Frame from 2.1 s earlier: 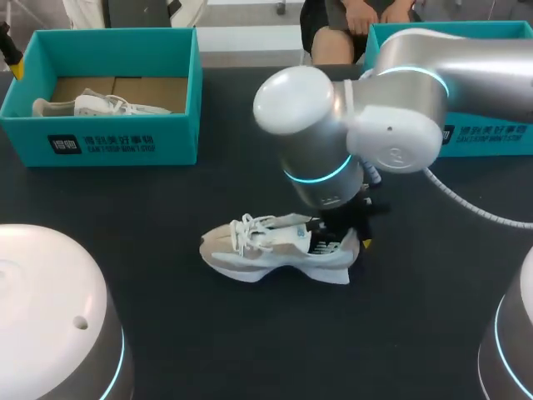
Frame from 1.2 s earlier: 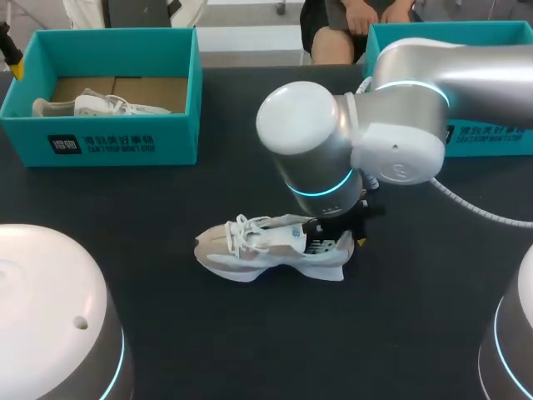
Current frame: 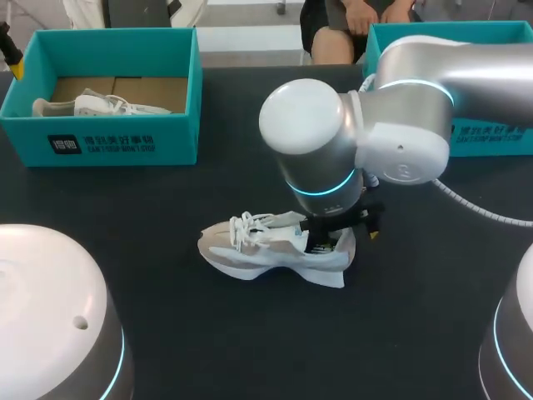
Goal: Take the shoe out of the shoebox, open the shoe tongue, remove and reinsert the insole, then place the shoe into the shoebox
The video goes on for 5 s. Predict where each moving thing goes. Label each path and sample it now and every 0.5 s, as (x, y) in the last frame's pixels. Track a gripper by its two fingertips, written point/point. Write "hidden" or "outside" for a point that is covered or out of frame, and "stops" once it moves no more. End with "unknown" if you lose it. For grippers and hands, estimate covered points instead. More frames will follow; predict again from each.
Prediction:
robot's right gripper: (335, 248)/(367, 240) (321, 231)/(364, 213) (324, 219)/(364, 192) (311, 214)/(347, 184) (318, 213)/(339, 175) (352, 220)/(360, 182) (391, 235)/(388, 194) (399, 244)/(391, 204) (406, 257)/(397, 218) (408, 263)/(399, 224) (407, 265)/(399, 225)

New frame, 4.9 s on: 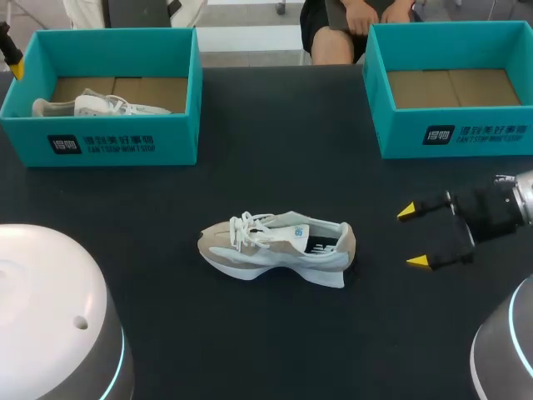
white and beige sneaker: (278, 249) (278, 249) (278, 249) (278, 249) (278, 249) (278, 249) (278, 249) (284, 246) (288, 244) stops
black and blue insole: (281, 251) (281, 251) (281, 251) (281, 251) (281, 251) (281, 251) (281, 251) (286, 249) (290, 247) stops
robot's right gripper: (407, 265)/(399, 225) (407, 264)/(399, 225) (401, 263)/(395, 224) (375, 272)/(375, 234) (352, 277)/(356, 240) (334, 277)/(339, 241) (321, 280)/(326, 245) (325, 278)/(328, 244) (339, 267)/(337, 234) (335, 268)/(332, 236) (334, 268)/(332, 236)

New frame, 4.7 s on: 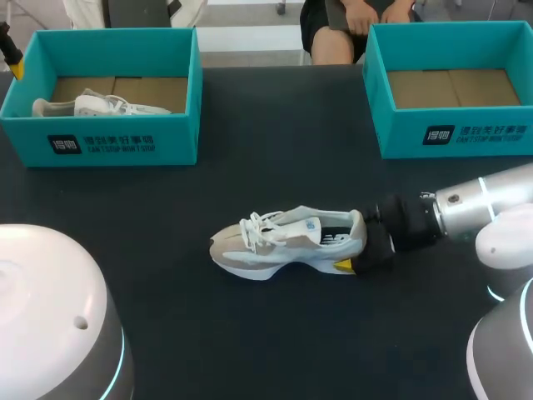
robot's left gripper: (18, 81)/outside (18, 81)/outside (18, 81)/outside (48, 75)/(0, 88) (46, 71)/(7, 95) (61, 78)/(38, 106) (56, 80)/(57, 108) (116, 95)/(142, 118) (163, 116)/(204, 129) (164, 115)/(205, 127) (180, 135)/(226, 142)

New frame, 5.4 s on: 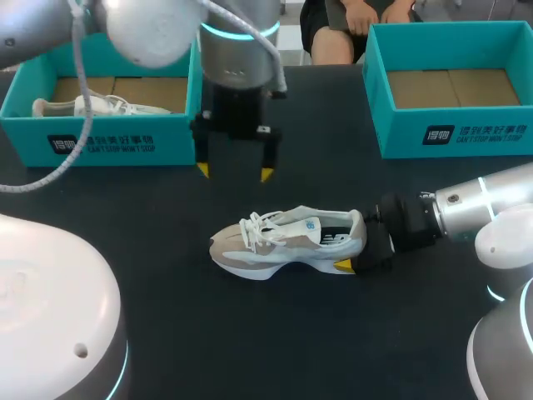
robot's left gripper: (209, 175)/(258, 179) (242, 209)/(290, 212) (273, 218)/(319, 222) (284, 225)/(328, 230) (277, 231)/(319, 239) (267, 228)/(309, 237) (259, 230)/(274, 232) (241, 227)/(243, 227) (216, 247)/(218, 247) (204, 250)/(224, 250) (192, 228)/(237, 231)

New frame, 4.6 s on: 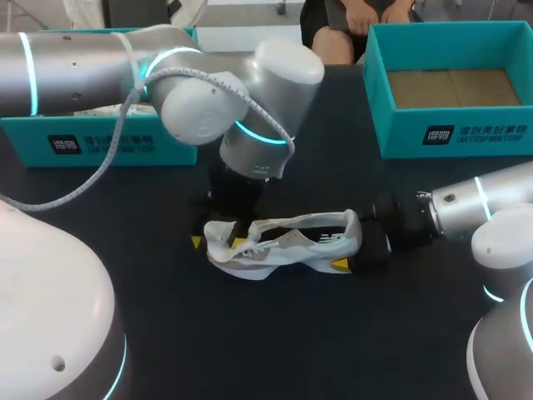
robot's left gripper: (200, 247)/(226, 248) (193, 220)/(239, 225) (212, 179)/(256, 195) (237, 146)/(268, 175) (276, 159)/(280, 175) (279, 171)/(279, 171) (298, 192)/(298, 193) (318, 214)/(318, 215) (318, 213)/(317, 214) (317, 233)/(317, 233) (310, 250)/(310, 250)

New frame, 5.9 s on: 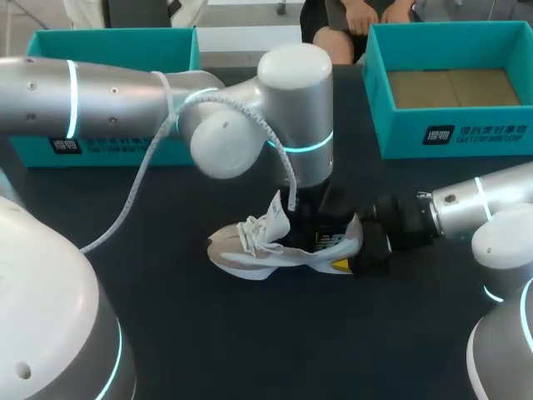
black and blue insole: (288, 245) (288, 245) (288, 245) (288, 238) (291, 231) (299, 227) (304, 227) (309, 226) (316, 209) (325, 188) (333, 167)
robot's left gripper: (309, 247)/(304, 263) (308, 255)/(306, 261) (304, 249)/(304, 250) (294, 235)/(294, 236) (297, 219)/(296, 220) (308, 214)/(308, 215) (333, 219)/(330, 231) (330, 217)/(328, 237) (333, 215)/(333, 228) (344, 211)/(344, 214) (352, 160)/(353, 162)

